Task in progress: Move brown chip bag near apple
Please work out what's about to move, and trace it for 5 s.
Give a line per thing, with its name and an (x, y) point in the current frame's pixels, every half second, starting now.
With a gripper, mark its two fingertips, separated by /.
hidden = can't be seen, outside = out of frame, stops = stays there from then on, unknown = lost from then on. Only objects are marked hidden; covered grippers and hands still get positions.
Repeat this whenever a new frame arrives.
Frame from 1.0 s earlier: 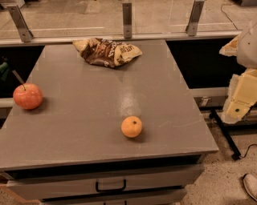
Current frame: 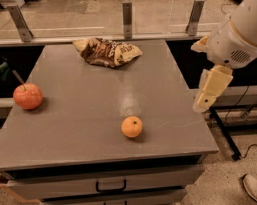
brown chip bag: (108, 52) (108, 52) (108, 52) (108, 52) (108, 52) (107, 52) (105, 50) (102, 48) (98, 45) (95, 46) (87, 52)
robot gripper: (198, 110)/(192, 48) (154, 89)/(153, 32) (139, 81)/(142, 26) (132, 79)/(137, 27) (116, 75)/(124, 31) (111, 72)/(122, 35) (111, 65)/(118, 42) (111, 54)/(112, 44) (108, 40)/(107, 35) (107, 40)/(105, 35) (99, 44)/(97, 40)

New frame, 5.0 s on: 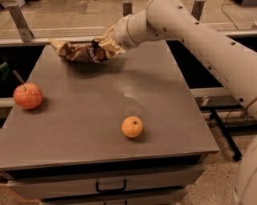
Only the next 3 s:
brown chip bag: (87, 52) (72, 61) (63, 66) (64, 69) (64, 70) (64, 72) (63, 73)
robot gripper: (99, 44)/(97, 40) (87, 52)/(85, 46) (80, 58)/(77, 53) (80, 63)/(78, 57) (81, 65)/(80, 60) (81, 76)/(88, 48) (82, 87)/(96, 37)

